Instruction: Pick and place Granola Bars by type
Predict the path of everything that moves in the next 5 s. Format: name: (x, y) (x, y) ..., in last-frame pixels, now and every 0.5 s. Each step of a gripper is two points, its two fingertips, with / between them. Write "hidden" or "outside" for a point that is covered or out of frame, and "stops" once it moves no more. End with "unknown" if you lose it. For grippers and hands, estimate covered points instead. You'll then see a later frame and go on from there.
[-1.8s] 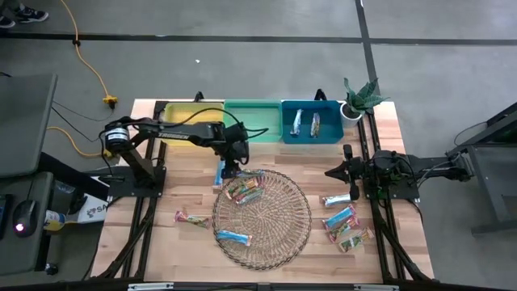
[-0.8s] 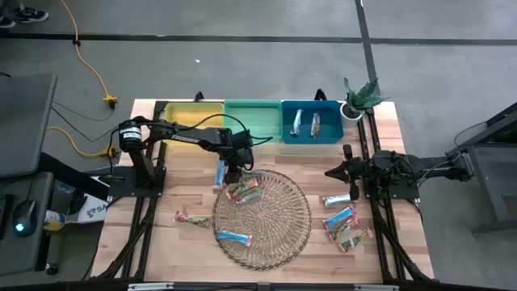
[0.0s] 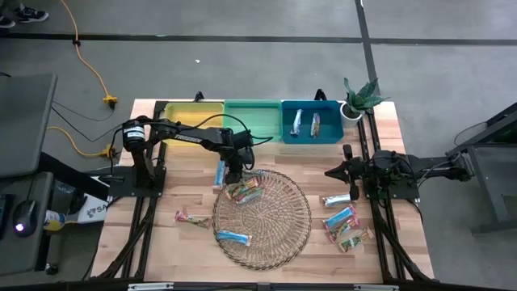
brown and silver granola bar: (250, 173) (251, 174) (256, 170) (276, 150) (290, 127) (294, 107) (299, 86) hidden hidden (306, 121) (306, 123)
robot's left gripper: (242, 171)/(242, 179) (242, 173)/(242, 177) (248, 169)/(248, 172) (270, 153)/(270, 157) (283, 122)/(282, 126) (281, 97)/(282, 101) (293, 86)/(296, 89) (303, 95)/(306, 96) (300, 116)/(303, 116) (299, 120)/(302, 120) (304, 120)/(307, 121)

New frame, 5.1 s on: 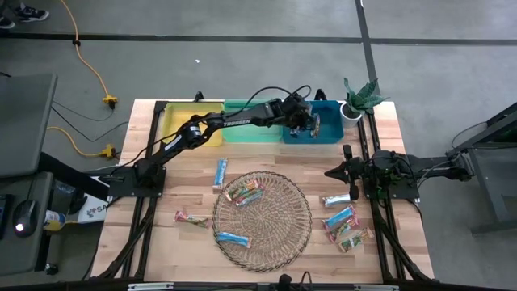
robot's left gripper: (304, 121)/(308, 122) (300, 119)/(311, 121) (310, 117)/(320, 120) (306, 102)/(315, 108) (276, 86)/(286, 96) (233, 82)/(245, 93) (205, 94)/(219, 105) (231, 150)/(241, 161) (218, 163)/(229, 170) (210, 167)/(223, 169) (214, 165)/(227, 166)

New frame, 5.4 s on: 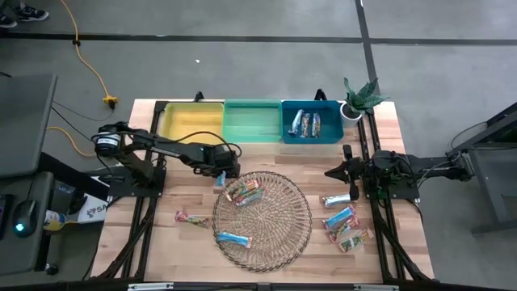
light blue granola bar: (221, 175) (221, 175) (220, 174) (226, 170) (230, 162) (232, 146) (234, 131) (224, 118) (195, 109) (190, 118) (191, 123)
robot's left gripper: (218, 172)/(231, 173) (218, 173)/(228, 174) (218, 173)/(223, 174) (222, 169)/(225, 169) (244, 164)/(246, 165) (244, 159)/(242, 161) (240, 146)/(238, 149) (219, 102)/(221, 103) (188, 101)/(190, 100) (188, 116)/(191, 116) (188, 122)/(192, 122)

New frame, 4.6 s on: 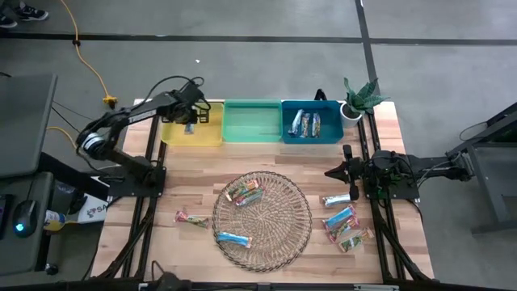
robot's left gripper: (189, 118)/(192, 118) (188, 122)/(193, 122) (196, 120)/(206, 122) (206, 111)/(213, 114) (222, 142)/(227, 151) (231, 172)/(237, 182) (236, 181)/(241, 190) (236, 182)/(241, 192) (236, 185)/(241, 195) (236, 188)/(240, 197) (237, 192)/(239, 196)

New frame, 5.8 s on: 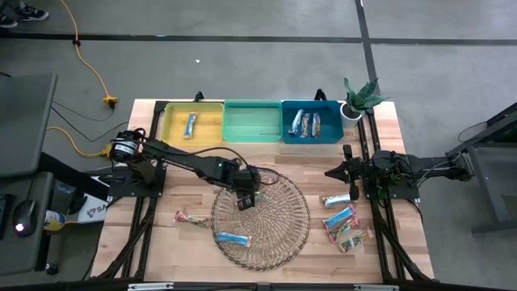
orange and green granola bar: (257, 181) (279, 167) (263, 136) (214, 87) hidden hidden hidden hidden (180, 125) stops
robot's left gripper: (249, 183)/(251, 187) (276, 171)/(277, 177) (259, 133)/(259, 139) (210, 86)/(214, 91) (166, 65)/(173, 66) (171, 77)/(177, 77) (189, 112)/(193, 112) (182, 123)/(187, 123) (175, 126)/(180, 125) (175, 127)/(184, 126) (181, 124)/(190, 124)

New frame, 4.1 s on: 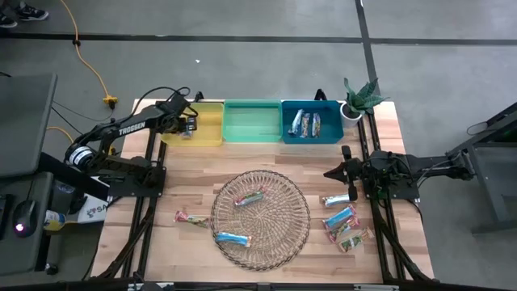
robot's left gripper: (175, 126)/(181, 125) (176, 126)/(185, 126) (184, 123)/(192, 123) (207, 114)/(207, 117) (200, 130)/(194, 137) (214, 162)/(207, 171) (204, 173)/(198, 186) (216, 200)/(211, 212) (235, 216)/(231, 228) (237, 225)/(235, 237) (237, 229)/(233, 240)

